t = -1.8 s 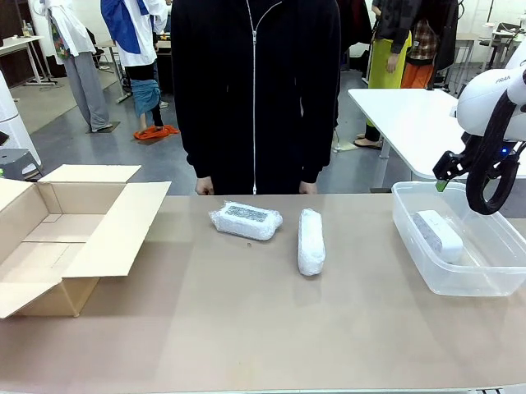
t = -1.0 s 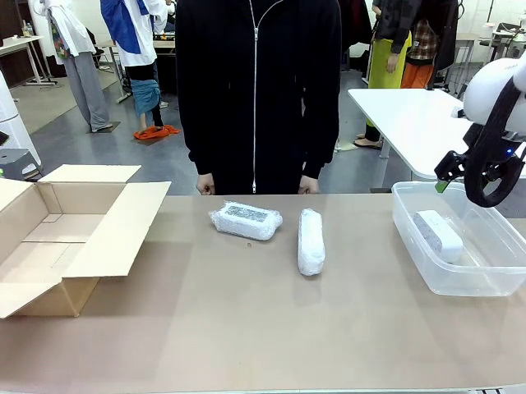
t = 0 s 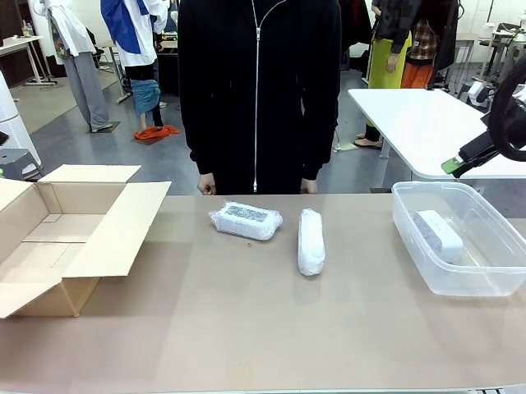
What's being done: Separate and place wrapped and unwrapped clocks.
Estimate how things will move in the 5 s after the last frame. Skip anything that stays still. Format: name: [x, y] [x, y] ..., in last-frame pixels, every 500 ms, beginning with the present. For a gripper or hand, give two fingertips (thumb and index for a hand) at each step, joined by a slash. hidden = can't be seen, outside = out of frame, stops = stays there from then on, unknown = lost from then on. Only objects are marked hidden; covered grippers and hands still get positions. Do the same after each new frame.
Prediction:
hand on the right: [302, 194]/[308, 195] [302, 193]/[308, 194] [302, 193]/[308, 193] [302, 193]/[307, 193] [301, 193]/[306, 193] [311, 177]/[319, 179] [314, 156]/[327, 167] [292, 164]/[312, 185] stops
robot's right gripper: [454, 175]/[445, 171] [467, 166]/[463, 158] [482, 158]/[485, 157] [519, 146]/outside [518, 152]/outside stops

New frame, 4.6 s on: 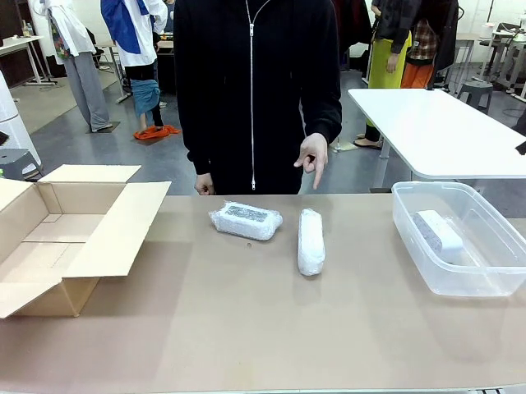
robot's left gripper: outside/[7, 142] outside/[7, 142] [29, 179]/[31, 148] [100, 176]/[93, 148] [170, 164]/[145, 146] [232, 180]/[200, 165] [280, 206]/[245, 193] [307, 219]/[272, 208] [332, 230]/[297, 221] [323, 235]/[289, 226] [323, 240]/[289, 232]

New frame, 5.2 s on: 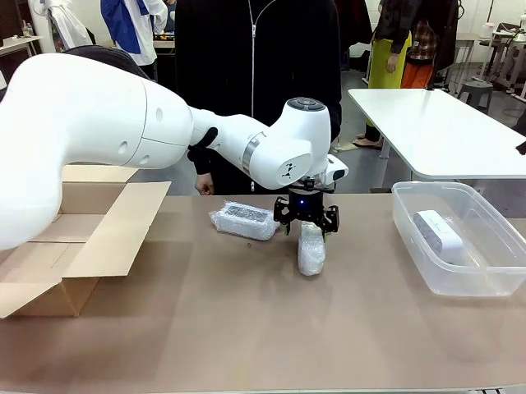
bubble-wrapped white clock: [311, 242] [309, 242] [307, 242] [306, 240] [298, 226] [287, 202] [269, 177] [259, 172] stops
hand on the right: [295, 165]/[312, 187] [297, 162]/[314, 182] [299, 158]/[316, 176] [298, 107]/[312, 119] [302, 145]/[314, 156] [305, 178]/[313, 185] [305, 192]/[310, 193] stops
robot's left gripper: [324, 240]/[289, 233] [324, 240]/[290, 233] [318, 241]/[299, 236] [309, 239]/[309, 239] [318, 233]/[303, 226] [293, 203]/[291, 202] [278, 174]/[269, 166] [270, 178]/[258, 166] stops

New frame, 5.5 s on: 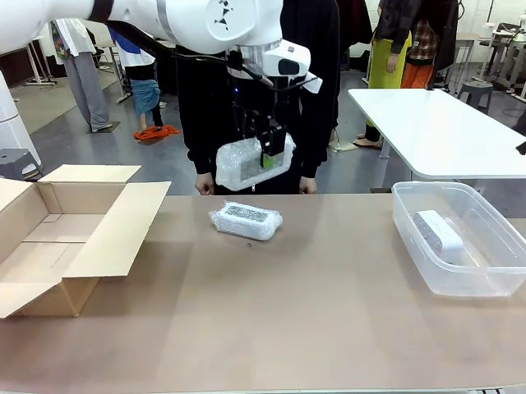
bubble-wrapped white clock: [256, 161] [199, 122] [141, 106] [80, 122] [65, 147] [62, 173] [61, 199] [65, 220] [77, 230] stops
robot's left gripper: [266, 162]/[252, 150] [218, 113]/[201, 104] [151, 90]/[131, 82] [95, 115]/[74, 108] [73, 150]/[52, 146] [73, 174]/[53, 173] [76, 199]/[57, 199] [78, 214]/[56, 213] [80, 209]/[48, 208] [79, 207]/[46, 206] [72, 186]/[37, 183]

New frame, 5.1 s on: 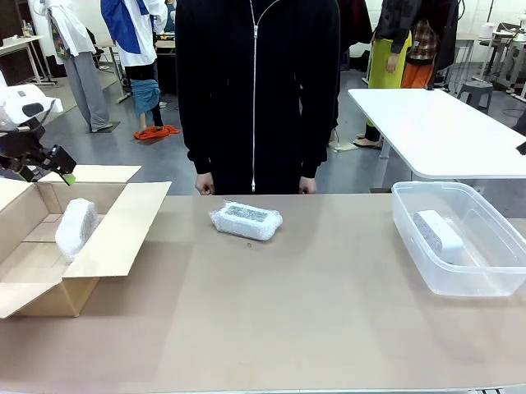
hand on the right: [301, 193]/[307, 192] [301, 193]/[307, 193] [301, 193]/[307, 193] [301, 193]/[307, 193] [301, 193]/[307, 193] [299, 193]/[305, 192] [295, 183]/[302, 184] [276, 169]/[283, 175] [243, 158]/[251, 173] [240, 161]/[253, 182] [241, 159]/[252, 181]
robot's left gripper: [70, 182]/[34, 179] [68, 175]/[31, 170] [69, 175]/[32, 170] [69, 175]/[32, 171] [69, 174]/[32, 170] [39, 165]/[10, 156] outside outside outside stops

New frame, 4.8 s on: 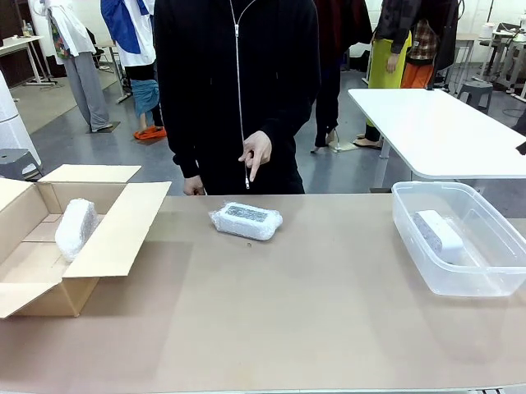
hand on the left: [202, 195]/[196, 194] [207, 194]/[201, 193] [211, 194]/[204, 192] [212, 194]/[205, 192] stops
hand on the right: [239, 160]/[251, 181] [243, 158]/[254, 179] [245, 156]/[255, 178] [244, 156]/[255, 177] [245, 155]/[255, 176] [246, 155]/[256, 176] [247, 155]/[258, 176] stops
robot's left gripper: outside outside outside outside [10, 155]/[17, 144] [51, 161]/[60, 143] [85, 178]/[102, 156] [113, 190]/[141, 172] [160, 194]/[186, 177] [201, 202]/[222, 183] [217, 210]/[236, 192]

